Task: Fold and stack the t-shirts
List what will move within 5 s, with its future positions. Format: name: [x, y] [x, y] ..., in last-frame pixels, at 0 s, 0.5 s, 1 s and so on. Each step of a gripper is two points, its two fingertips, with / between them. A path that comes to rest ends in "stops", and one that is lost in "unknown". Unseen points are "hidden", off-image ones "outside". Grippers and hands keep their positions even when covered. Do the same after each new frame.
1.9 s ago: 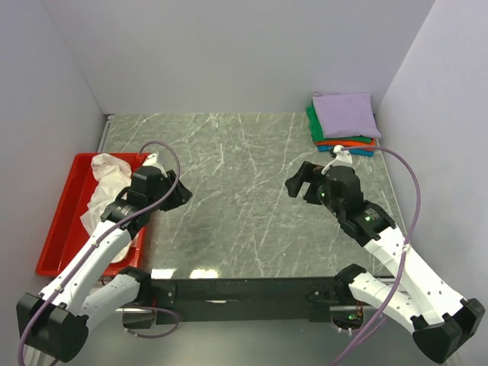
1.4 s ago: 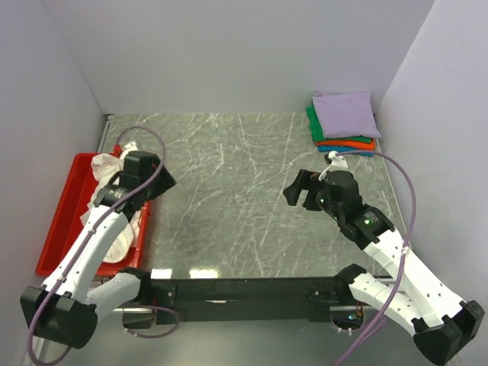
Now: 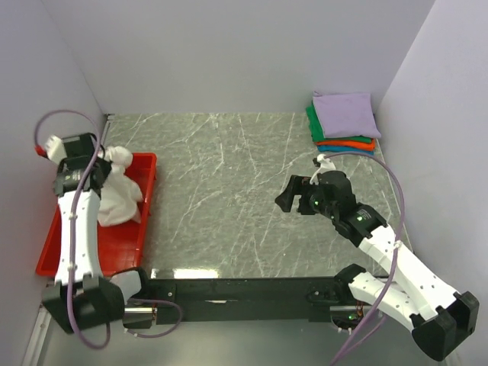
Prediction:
white t-shirt with red Coca-Cola print: [114, 188] [160, 124] [210, 166] [242, 192] [244, 192] [244, 191] [243, 191] [247, 199] [254, 207] [257, 196] [255, 201]
robot's left gripper: [103, 169]/[103, 169] [165, 107]/[165, 107] [199, 178]/[216, 172] [208, 210]/[219, 206] [222, 223]/[235, 222] [221, 221]/[221, 221] [212, 216]/[212, 216] [194, 202]/[194, 202] [169, 176]/[169, 176] [192, 172]/[192, 172] [200, 192]/[211, 190]
robot's right gripper: [276, 199]/[298, 200] [274, 191]/[295, 192] [277, 195]/[298, 197] [273, 212]/[291, 216] [270, 225]/[284, 229] [261, 232]/[275, 235] [261, 231]/[262, 231] [297, 199]/[297, 199] [333, 160]/[333, 160] [341, 148]/[341, 148] [312, 168]/[325, 175]

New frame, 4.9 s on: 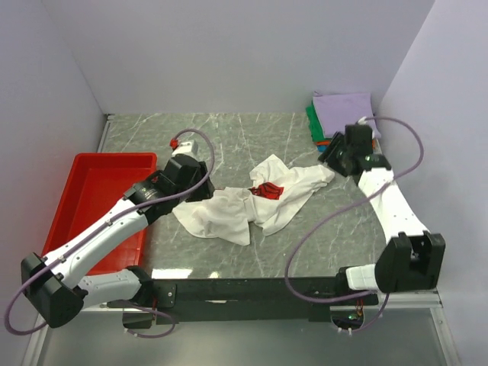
white t-shirt with red Coca-Cola print: [255, 201] [255, 201] [255, 201] [255, 200] [258, 196] [248, 187] [270, 182] [259, 131] [246, 84] [244, 121] [246, 174]
robot's left gripper: [202, 189]/[214, 188] [201, 226]/[209, 224] [215, 241]/[230, 238] [220, 239]/[232, 238] [210, 224]/[210, 224] [163, 171]/[163, 171] [144, 135]/[144, 135] [172, 70]/[172, 70] [153, 4]/[153, 4] [177, 145]/[177, 145] [178, 215]/[188, 205]
robot's right gripper: [319, 159]/[331, 166] [284, 227]/[296, 230] [263, 226]/[278, 229] [271, 225]/[272, 225] [295, 215]/[295, 215] [345, 168]/[345, 168] [389, 129]/[389, 129] [338, 85]/[338, 85] [351, 36]/[351, 36] [323, 158]/[323, 158] [315, 209]/[324, 217]

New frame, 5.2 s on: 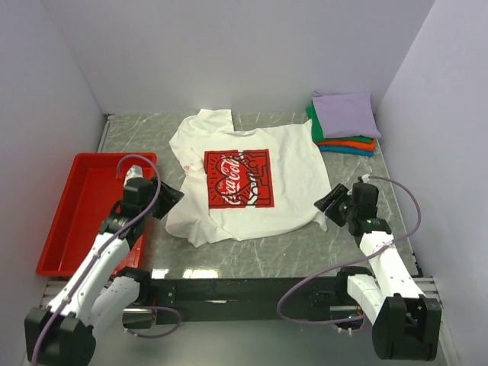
white t-shirt with red Coca-Cola print: [246, 180] [246, 180] [246, 180] [246, 181] [246, 181] [246, 181] [246, 181] [249, 182] [253, 185] stops
robot's left gripper: [173, 203]/[182, 194] [165, 204]/[172, 195] [174, 215]/[179, 210] [170, 228]/[170, 228] [168, 228]/[168, 228] [176, 209]/[176, 209] [177, 207]/[177, 207] [173, 210]/[173, 210] [177, 208]/[180, 205] [185, 202]/[190, 198] [189, 206]/[189, 206]
robot's right gripper: [315, 203]/[325, 212] [315, 196]/[326, 205] [315, 197]/[326, 206] [314, 199]/[325, 208] [320, 198]/[331, 208] [323, 224]/[330, 234] [325, 223]/[330, 233] [340, 222]/[340, 222] [350, 224]/[350, 224] [347, 211]/[352, 220] [339, 201]/[344, 209]

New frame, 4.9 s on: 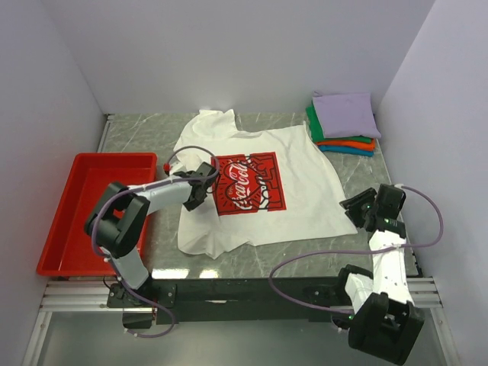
robot's left gripper: [191, 204]/[191, 204] [177, 232]/[177, 232] [176, 229]/[181, 224] [182, 239]/[188, 234] [184, 235]/[190, 231] [183, 235]/[188, 230] [183, 235]/[189, 231] [187, 235]/[194, 232] [194, 241]/[200, 240] stops
robot's right gripper: [341, 203]/[346, 211] [325, 200]/[330, 207] [326, 199]/[333, 208] [282, 214]/[291, 217] [222, 259]/[232, 254] [219, 267]/[227, 262] [224, 266]/[225, 265] [240, 262]/[240, 262] [259, 269]/[265, 265] [232, 284]/[235, 280] [231, 289]/[234, 287]

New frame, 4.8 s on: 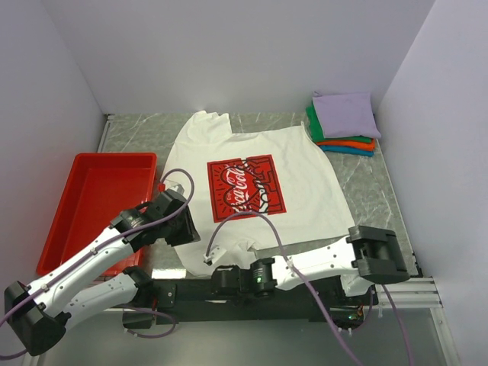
robot's left gripper: [192, 240]/[199, 238] [193, 239]/[199, 237] [194, 238]/[201, 236] [195, 238]/[202, 236] [196, 239]/[202, 237] [195, 239]/[201, 238] [196, 245]/[204, 243] [198, 258]/[210, 256] [207, 276]/[218, 276] [201, 279]/[211, 277] [202, 276]/[212, 273]
robot's right gripper: [229, 294]/[232, 291] [236, 265]/[239, 263] [236, 258]/[242, 253] [234, 259]/[241, 253] [234, 261]/[239, 256] [234, 278]/[236, 276] [233, 291]/[238, 287] [247, 266]/[259, 258] [256, 262]/[267, 257] [252, 261]/[258, 259] [254, 259]/[255, 259]

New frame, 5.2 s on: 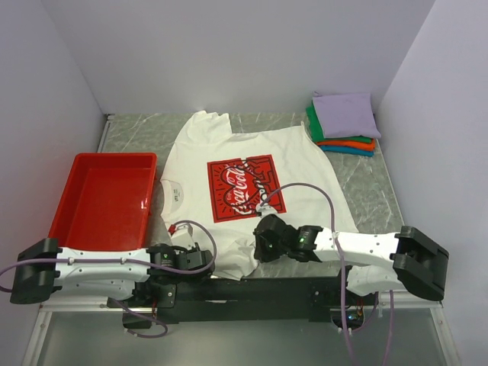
robot's left gripper: [203, 271]/[207, 269] [206, 263]/[206, 263] [205, 269]/[205, 269] [203, 274]/[203, 274] [201, 280]/[213, 278] [229, 282]/[240, 285] [233, 290]/[244, 294] [235, 294]/[235, 294] [226, 286]/[226, 286] [215, 289]/[215, 289] [209, 290]/[209, 290]
robot's right gripper: [255, 256]/[255, 256] [256, 250]/[256, 250] [261, 252]/[261, 252] [258, 255]/[258, 255] [263, 260]/[263, 260] [260, 257]/[265, 256] [274, 233]/[284, 234] [295, 230]/[306, 234] [306, 234]/[319, 243] [334, 225]/[343, 239] [346, 229]/[353, 243]

